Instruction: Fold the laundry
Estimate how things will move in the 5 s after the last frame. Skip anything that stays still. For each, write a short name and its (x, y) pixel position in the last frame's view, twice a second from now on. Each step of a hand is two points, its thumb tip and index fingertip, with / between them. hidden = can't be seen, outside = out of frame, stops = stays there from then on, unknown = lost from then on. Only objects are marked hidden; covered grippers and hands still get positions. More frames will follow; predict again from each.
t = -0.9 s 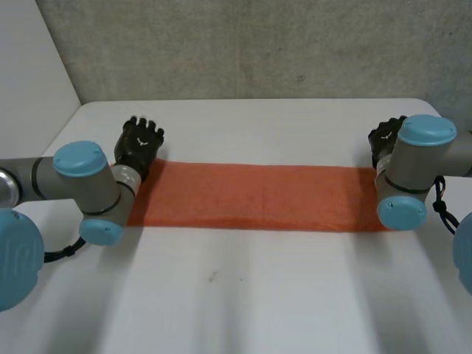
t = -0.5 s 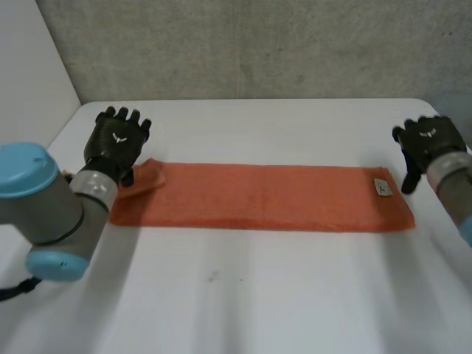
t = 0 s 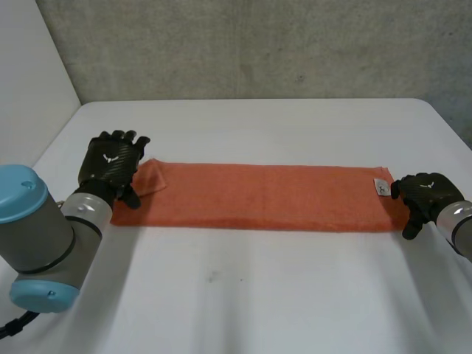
orange towel: (262, 197) (262, 195) (273, 197) (272, 197) (273, 198) (272, 197) (278, 197) (284, 196) (306, 203) (264, 198) (244, 208)
left hand: (135, 205)/(145, 141) (129, 209)/(138, 149) (125, 208)/(135, 150) (119, 187)/(123, 133) (146, 201)/(154, 144) (114, 195)/(121, 142) (122, 194)/(130, 137) (130, 197)/(130, 142) (126, 203)/(133, 140) (120, 206)/(131, 140) (137, 205)/(152, 137)
right hand: (407, 236)/(394, 194) (408, 221)/(398, 203) (431, 220)/(426, 203) (431, 220)/(426, 203) (431, 220)/(425, 203) (434, 220)/(428, 203) (443, 219)/(437, 202) (453, 217)/(447, 200) outside (281, 144)/(263, 130) (254, 197)/(232, 153)

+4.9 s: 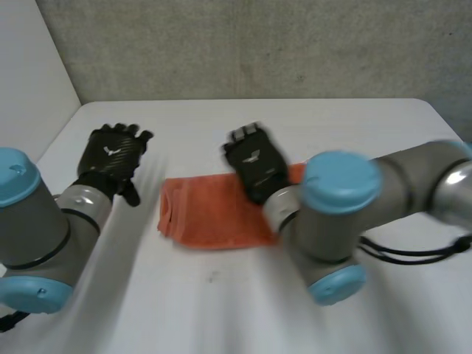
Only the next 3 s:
orange towel: (244, 208) (244, 208) (244, 208) (244, 208) (218, 202) (210, 210) (211, 214)
left hand: (135, 204)/(150, 136) (147, 210)/(163, 143) (160, 217)/(177, 150) (173, 224)/(190, 158) (143, 217)/(157, 148) (162, 196)/(172, 125) (169, 213)/(178, 146)
right hand: (249, 194)/(226, 150) (273, 208)/(256, 168) (297, 221)/(286, 186) (322, 235)/(316, 204) (222, 214)/(209, 191) (230, 197)/(216, 140) (242, 198)/(228, 138)

